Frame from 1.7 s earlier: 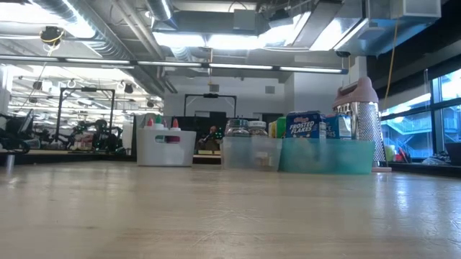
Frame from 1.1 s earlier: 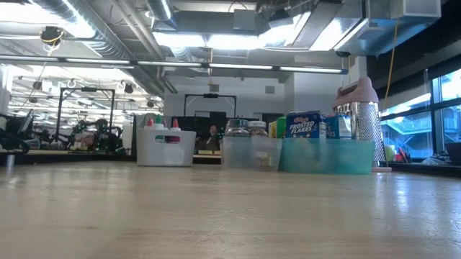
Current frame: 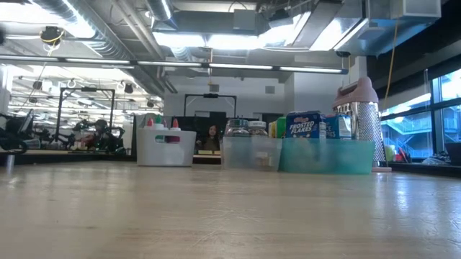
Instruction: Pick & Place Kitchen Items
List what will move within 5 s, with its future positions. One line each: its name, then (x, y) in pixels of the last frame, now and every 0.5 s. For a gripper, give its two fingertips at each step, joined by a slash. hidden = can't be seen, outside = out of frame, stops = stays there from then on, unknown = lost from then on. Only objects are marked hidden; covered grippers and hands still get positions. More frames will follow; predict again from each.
small spice jar: hidden (103, 17) (199, 42) (240, 89) (242, 119) (241, 125) (243, 142) (241, 150) stops
robot's left gripper: outside (109, 25)/(91, 8) (199, 48)/(196, 39) (241, 97)/(241, 93) (241, 122)/(242, 121) (238, 126)/(240, 124) (241, 138)/(243, 137) (241, 138)/(244, 137) (229, 81)/(229, 80) (192, 33)/(192, 33) (141, 30)/(141, 30)

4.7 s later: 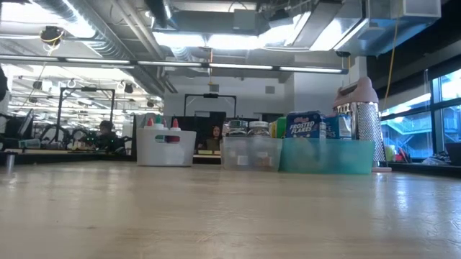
robot's left gripper: (164, 29)/(164, 29) (129, 38)/(129, 38) (125, 46)/(125, 46) (122, 68)/(122, 68) (123, 74)/(123, 74) (124, 88)/(124, 88) (111, 77)/(111, 77) (109, 81)/(109, 80) (114, 83)/(113, 81) stops

